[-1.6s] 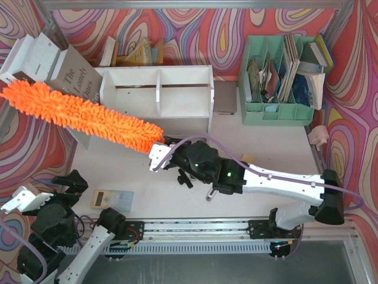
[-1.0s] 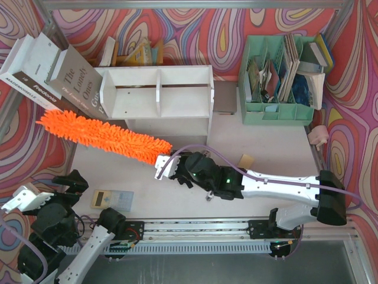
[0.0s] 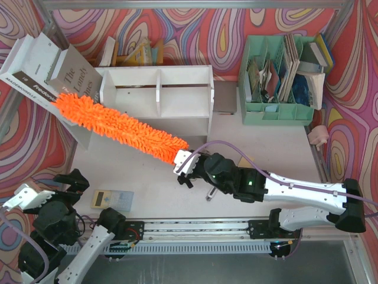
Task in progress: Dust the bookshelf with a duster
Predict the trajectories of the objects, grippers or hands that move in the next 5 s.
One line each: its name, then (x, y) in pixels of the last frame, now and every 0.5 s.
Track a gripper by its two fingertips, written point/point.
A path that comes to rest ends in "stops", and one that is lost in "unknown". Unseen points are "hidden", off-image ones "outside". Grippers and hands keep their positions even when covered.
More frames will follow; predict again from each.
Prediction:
orange fluffy duster: (130, 131) (130, 128) (132, 130) (143, 141) (127, 126) (128, 131) (116, 126) (78, 101) (70, 82) (85, 66) (98, 55)
robot's right gripper: (186, 157)/(189, 151) (194, 163)/(197, 157) (188, 158)/(191, 152) (198, 169)/(201, 163) (182, 152)/(186, 146) (185, 162)/(188, 156) (175, 158)/(179, 152) (147, 138)/(151, 132) (140, 115)/(144, 108) (146, 110)/(150, 104) (155, 98)/(159, 93)

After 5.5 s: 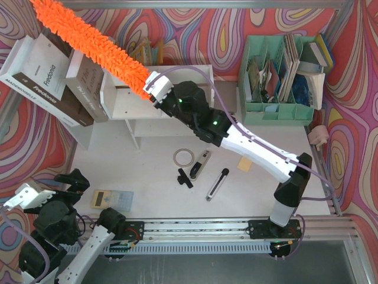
orange fluffy duster: (99, 50) (106, 63) (125, 94) (121, 81) (116, 67) (112, 75) (119, 94) (116, 106) (118, 115) (121, 124) (123, 131)
grey book titled The Lonely Ones: (88, 84) (91, 84) (90, 84) (86, 84) (82, 84) (81, 84) (81, 84) (79, 84) (77, 84) stops
robot's right gripper: (157, 95)/(161, 90) (169, 110)/(174, 104) (182, 135)/(186, 129) (167, 133)/(171, 128) (159, 115)/(164, 111) (160, 117)/(165, 113) (154, 143)/(159, 139) (144, 165)/(149, 161) (148, 169)/(153, 165) (148, 179)/(153, 175) (154, 185)/(159, 181)

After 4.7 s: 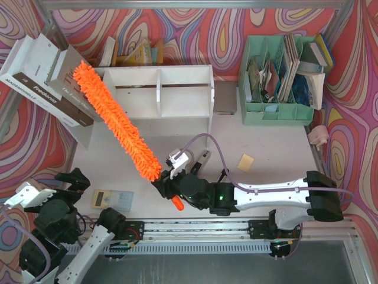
orange fluffy duster: (123, 128) (123, 134) (123, 138) (121, 139) (121, 138) (121, 132) (122, 123) (123, 115) (125, 107) (129, 109) (128, 106)
robot's right gripper: (152, 181)/(157, 177) (151, 194)/(155, 190) (155, 192)/(160, 188) (153, 192)/(158, 188) (155, 193)/(160, 189) (149, 186)/(154, 182) (148, 178)/(153, 174) (159, 158)/(165, 154) (165, 158)/(170, 154) (164, 158)/(169, 154) (165, 154)/(170, 150)

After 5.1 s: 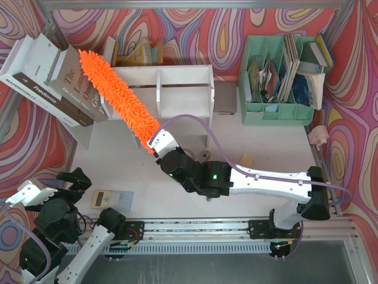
orange fluffy duster: (126, 106) (123, 106) (127, 108) (129, 100) (130, 101) (128, 97) (126, 90) (135, 98) (146, 94) (174, 65) (172, 62)
robot's left gripper: (59, 185)/(78, 168) (59, 185)/(78, 168) (61, 183)/(80, 166) (65, 182)/(84, 166) stops
robot's right gripper: (164, 153)/(169, 149) (161, 153)/(167, 149) (164, 154)/(169, 150) (164, 148)/(169, 144) (165, 148)/(170, 144) (169, 139)/(174, 135) (166, 133)/(171, 127) (176, 137)/(181, 132) (182, 134)/(186, 129) (209, 116)/(214, 111) (192, 117)/(198, 111)

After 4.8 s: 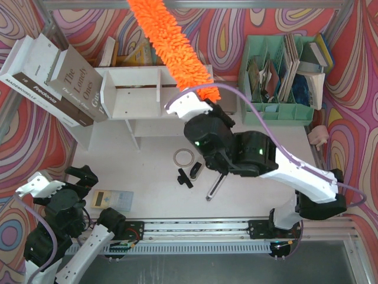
orange fluffy duster: (178, 54) (164, 73) (150, 91) (149, 96) (177, 73) (188, 65) (172, 88) (178, 85) (198, 71) (215, 51) (203, 76)
robot's right gripper: (211, 109)/(217, 105) (176, 130)/(181, 124) (173, 145)/(178, 139) (186, 139)/(191, 134) (208, 127)/(214, 123) (221, 117)/(228, 114) (207, 134)/(213, 130) (207, 133)/(213, 129) (225, 118)/(231, 114) (240, 100)/(248, 98) (230, 128)/(237, 124)

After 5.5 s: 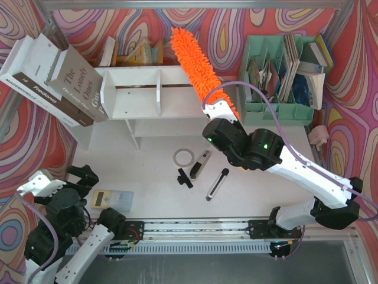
orange fluffy duster: (205, 80) (243, 63) (237, 51) (192, 77) (205, 70) (239, 50) (233, 61) (189, 93) (159, 127) (137, 154) (134, 151)
robot's right gripper: (231, 134)/(237, 130) (252, 120)/(259, 118) (249, 109)/(256, 107) (219, 125)/(224, 121) (226, 124)/(232, 121) (259, 104)/(266, 102) (240, 109)/(247, 107) (204, 147)/(210, 146) (169, 190)/(176, 188) (153, 210)/(159, 208) (145, 206)/(152, 204)

